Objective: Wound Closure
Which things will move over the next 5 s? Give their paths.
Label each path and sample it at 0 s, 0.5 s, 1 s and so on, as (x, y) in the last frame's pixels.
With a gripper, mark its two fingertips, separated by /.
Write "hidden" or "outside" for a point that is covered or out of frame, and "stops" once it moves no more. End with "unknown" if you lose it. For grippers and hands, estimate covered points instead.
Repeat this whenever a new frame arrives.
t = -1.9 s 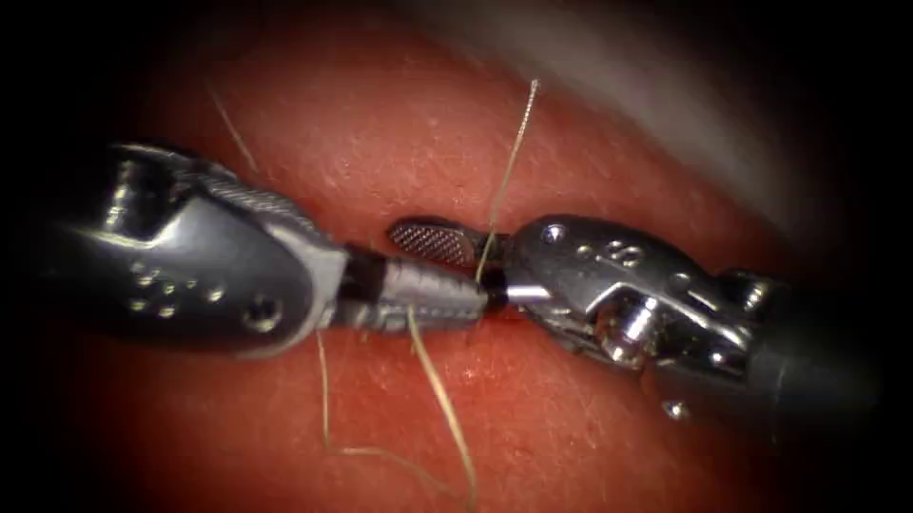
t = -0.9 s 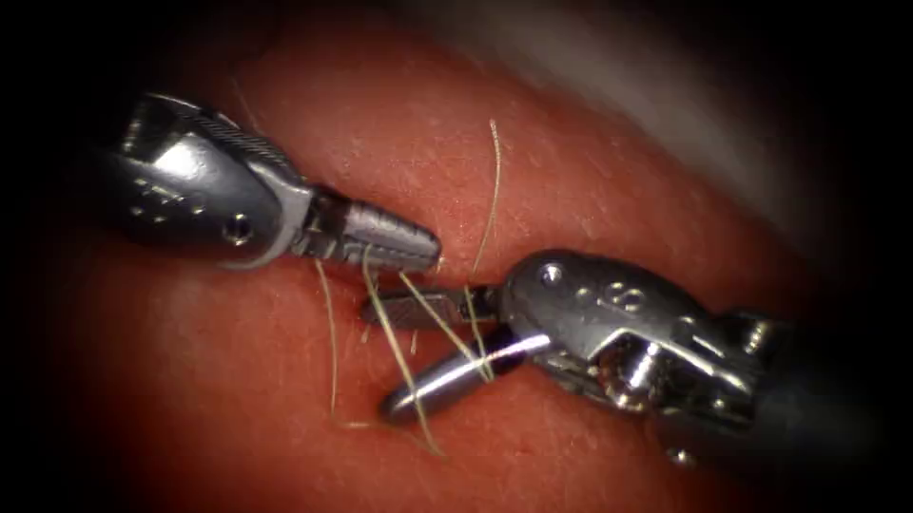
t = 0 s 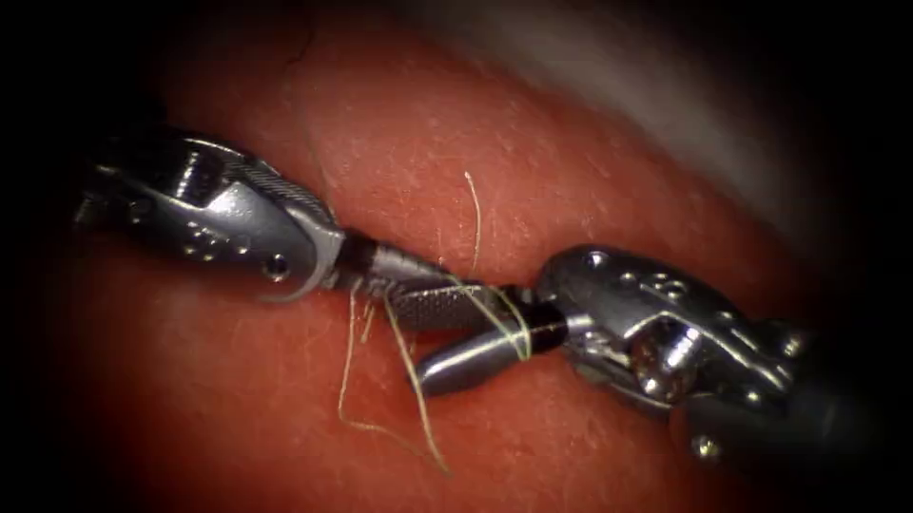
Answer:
pale yellow suture thread: (414, 335) (425, 339) (435, 342) (439, 342) (436, 342) (432, 342) (421, 333) (409, 281) (421, 200) (446, 164) (469, 199)
left gripper: (459, 285)/(454, 304) (473, 309)/(467, 326) (485, 328)/(480, 344) (491, 330)/(486, 345) (486, 333)/(482, 348) (481, 335)/(476, 350) (456, 313)/(451, 328) (418, 185)/(412, 203) outside outside outside
right gripper: (391, 305)/(415, 382) (426, 267)/(440, 334) (461, 239)/(462, 296) (485, 246)/(470, 300) (471, 244)/(445, 298) (465, 238)/(435, 280) (461, 253)/(446, 273) (461, 284)/(455, 298) (459, 321)/(453, 334) (452, 360)/(446, 372) (448, 398)/(441, 411)

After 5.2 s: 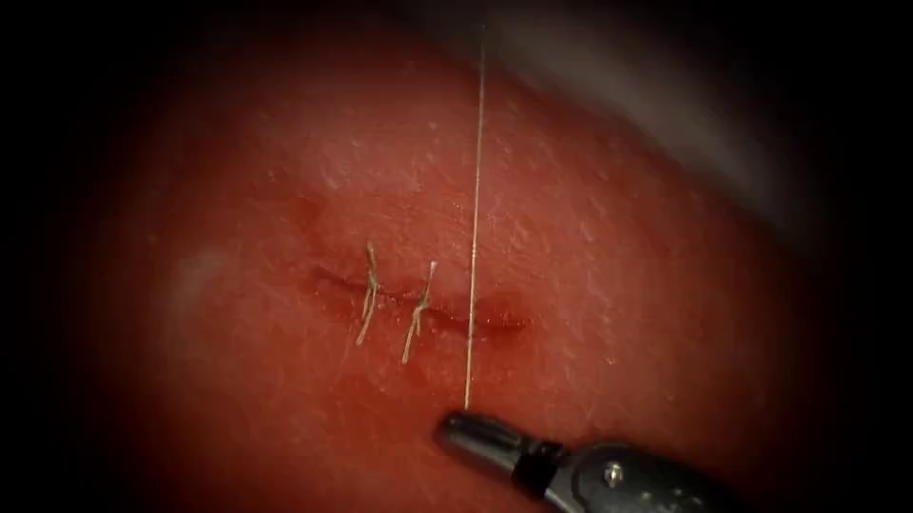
pale yellow suture thread: (476, 214) (458, 223) (440, 222) (400, 232) (292, 299) (366, 326) (396, 323) (406, 331) (402, 344) (399, 356) (399, 356)
left gripper: outside outside outside (344, 59)/(339, 80) (242, 271)/(237, 299) (337, 398)/(330, 427) (390, 339)/(385, 360) (376, 288)/(370, 305) (374, 292)/(368, 310) (373, 298)/(367, 317) (378, 322)/(372, 339)
right gripper: (445, 419)/(438, 433) (437, 420)/(431, 434) (436, 399)/(415, 455) (431, 340)/(392, 453) (394, 248)/(369, 325) (335, 200)/(329, 216) (362, 182)/(358, 202) (383, 237)/(387, 263) (400, 331)/(433, 370) (415, 419)/(474, 469) (396, 426)/(460, 470)

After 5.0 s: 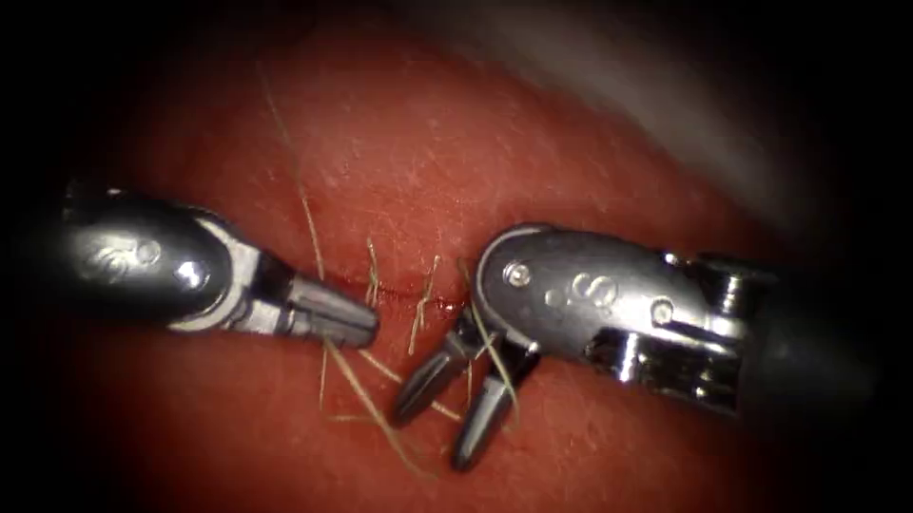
pale yellow suture thread: (399, 356) (392, 356) (388, 349) (382, 356) (357, 349) (359, 361) (361, 373) (364, 385) (362, 374) (360, 363) (381, 331)
left gripper: (378, 323)/(372, 341) (375, 304)/(369, 323) (378, 333)/(371, 352) (367, 346)/(361, 366) (354, 510)/(345, 511) outside outside outside outside outside (395, 205)/(387, 235)
right gripper: (395, 423)/(459, 467) (411, 466)/(474, 510) (417, 409)/(474, 456) (435, 453)/(447, 463) (444, 383)/(454, 395) (448, 344)/(458, 357) (452, 305)/(462, 320) (456, 266)/(466, 282) (461, 266)/(468, 284) (466, 265)/(469, 287) (459, 275)/(460, 296)

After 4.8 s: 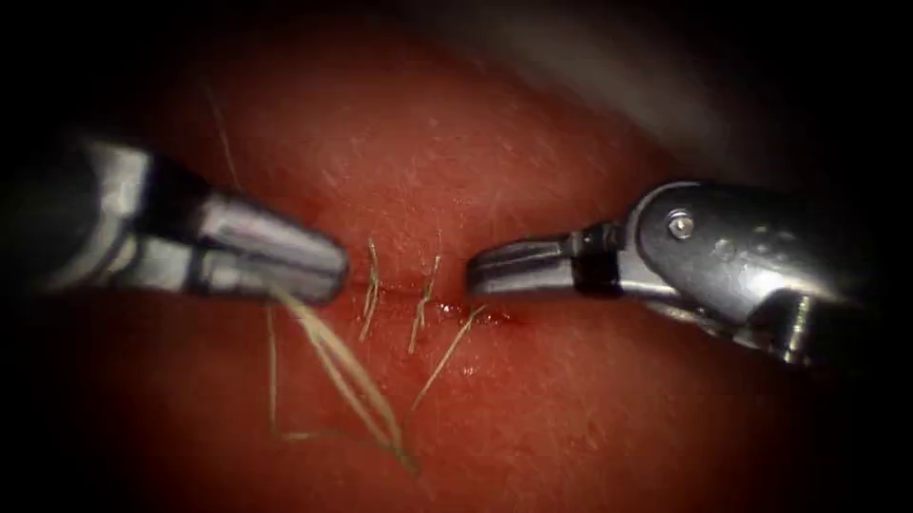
pale yellow suture thread: (359, 356) (414, 292) (417, 235) (411, 251) (409, 264) (409, 306) (401, 348) (372, 339) (357, 335) (385, 337) (421, 339)
left gripper: (347, 261)/(340, 292) (466, 123)/(458, 150) (462, 41)/(455, 63) (463, 79)/(457, 99) (453, 118)/(449, 135) (450, 166)/(446, 185) (451, 202)/(446, 224) (414, 176)/(410, 201) (394, 166)/(390, 194) (436, 213)/(431, 238) (489, 269)/(483, 292)
right gripper: (469, 265)/(469, 288) (444, 289)/(447, 309) (349, 361)/(351, 380) (331, 355)/(331, 379) (337, 338)/(336, 364) (406, 283)/(404, 309) (438, 245)/(435, 272) (357, 266)/(353, 291) (267, 283)/(264, 307) (313, 261)/(308, 296) (396, 232)/(389, 279)

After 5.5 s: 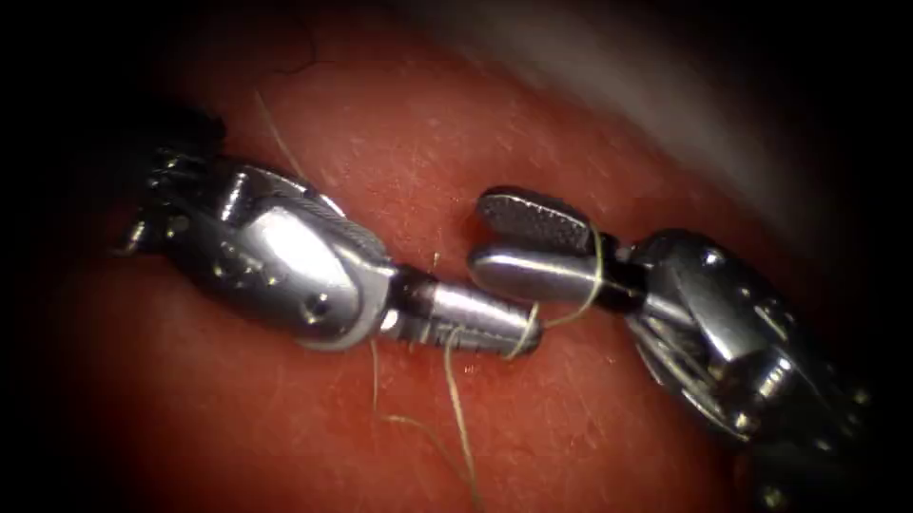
pale yellow suture thread: (456, 342) (462, 347) (464, 343) (455, 339) (447, 339) (445, 305) (444, 247) (444, 190) (460, 186) (480, 196) (485, 205)
left gripper: (542, 325)/(535, 346) (543, 364)/(537, 383) (545, 383)/(540, 402) (542, 388)/(536, 406) (537, 389)/(530, 407) (521, 314)/(515, 332) (497, 188)/(492, 207) (473, 62)/(468, 82) outside outside outside
right gripper: (479, 202)/(469, 262) (511, 264)/(494, 315) (549, 276)/(529, 314) (526, 262)/(506, 295) (507, 246)/(487, 279) (506, 244)/(489, 274) (496, 255)/(482, 278) (486, 267)/(476, 283) (470, 307)/(462, 320) (453, 353)/(446, 366) (468, 364)/(454, 406)

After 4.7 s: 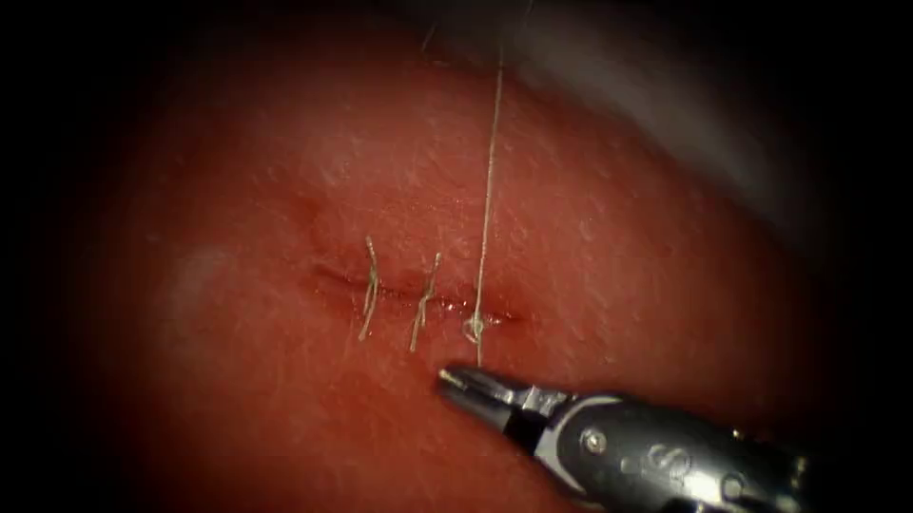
pale yellow suture thread: (488, 200) (483, 208) (477, 217) (477, 212) (489, 203) (501, 193) (513, 182) (525, 171) (571, 140) (629, 124) (628, 164)
right gripper: (447, 372)/(439, 385) (483, 358)/(464, 420) (519, 345)/(488, 455) (532, 233)/(492, 346) (505, 210)/(461, 304) (467, 213)/(431, 283) (422, 233)/(401, 277) (377, 252)/(371, 271) (475, 219)/(458, 270) (624, 218)/(597, 317) (659, 238)/(636, 341)

